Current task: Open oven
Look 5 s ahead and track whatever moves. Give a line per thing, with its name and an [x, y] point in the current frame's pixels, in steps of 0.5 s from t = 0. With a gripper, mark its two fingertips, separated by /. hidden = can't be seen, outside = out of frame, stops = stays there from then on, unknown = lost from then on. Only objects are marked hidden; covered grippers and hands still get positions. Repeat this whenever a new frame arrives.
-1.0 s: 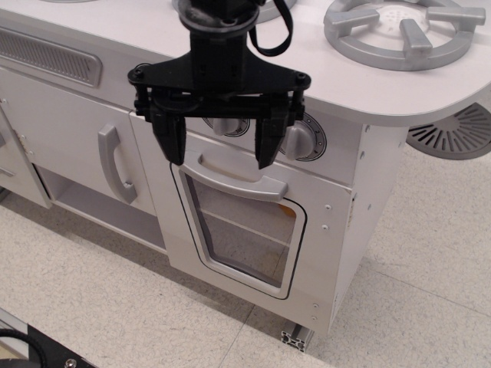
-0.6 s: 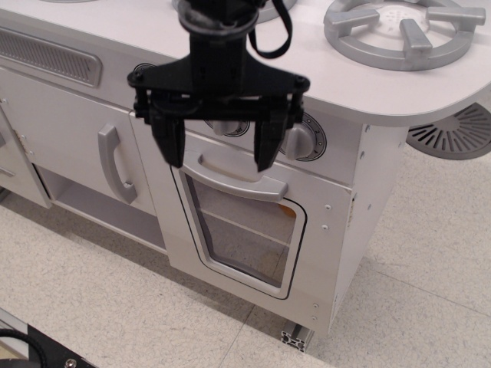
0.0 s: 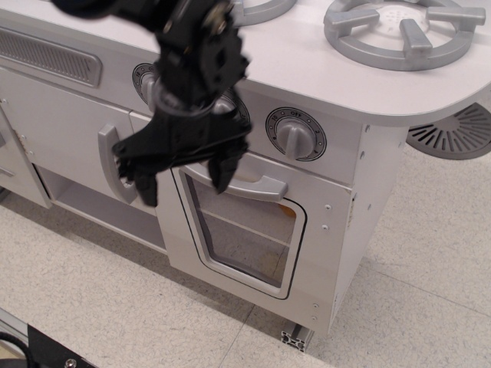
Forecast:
white oven door with window: [240, 227] [240, 227] [240, 227] [240, 227] [238, 230] [233, 238] [226, 257] [226, 260] [226, 261] [226, 267] [228, 285]
black robot gripper: [151, 206]/[219, 192] [148, 217]/[203, 191] [160, 213]/[209, 179] [171, 209]/[214, 173] [171, 212]/[212, 176] [161, 221]/[205, 187] [117, 246]/[173, 219] [110, 189]/[172, 171] [101, 149]/[160, 137] [120, 202]/[177, 185] [127, 241]/[189, 223]

